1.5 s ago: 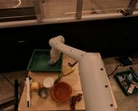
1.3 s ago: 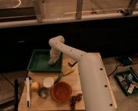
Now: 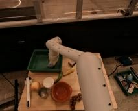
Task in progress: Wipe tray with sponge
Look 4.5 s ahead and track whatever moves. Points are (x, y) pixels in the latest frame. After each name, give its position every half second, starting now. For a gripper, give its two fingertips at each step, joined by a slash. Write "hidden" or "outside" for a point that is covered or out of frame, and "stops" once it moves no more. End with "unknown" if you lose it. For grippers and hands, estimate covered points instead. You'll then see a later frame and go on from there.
blue sponge: (51, 65) (48, 65) (47, 66) (50, 65) (48, 64) (46, 66) (50, 66) stops
robot's right gripper: (53, 65)/(53, 65) (50, 65)/(50, 65) (50, 67)/(50, 66) (52, 65)/(52, 64) (50, 64)/(50, 64) (49, 66)/(48, 66) (53, 66)/(52, 65) stops

